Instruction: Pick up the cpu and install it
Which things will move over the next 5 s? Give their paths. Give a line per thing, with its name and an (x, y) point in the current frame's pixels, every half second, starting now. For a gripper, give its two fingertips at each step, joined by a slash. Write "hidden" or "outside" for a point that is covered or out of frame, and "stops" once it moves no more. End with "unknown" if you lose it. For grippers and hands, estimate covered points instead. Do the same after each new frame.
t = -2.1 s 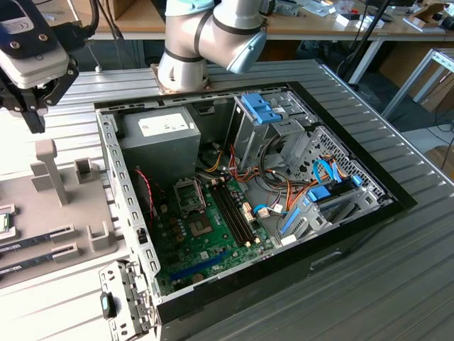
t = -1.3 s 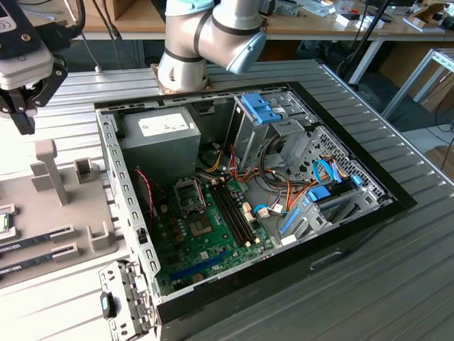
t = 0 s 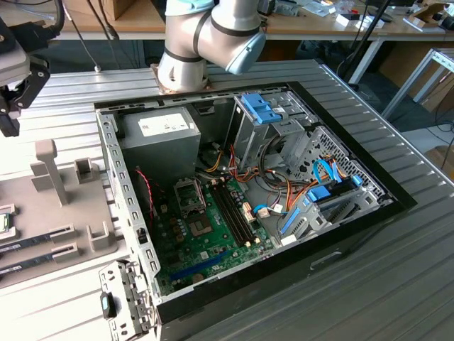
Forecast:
gripper: (9, 132)/(9, 132) (2, 134)/(2, 134) outside outside outside outside outside outside outside outside outside

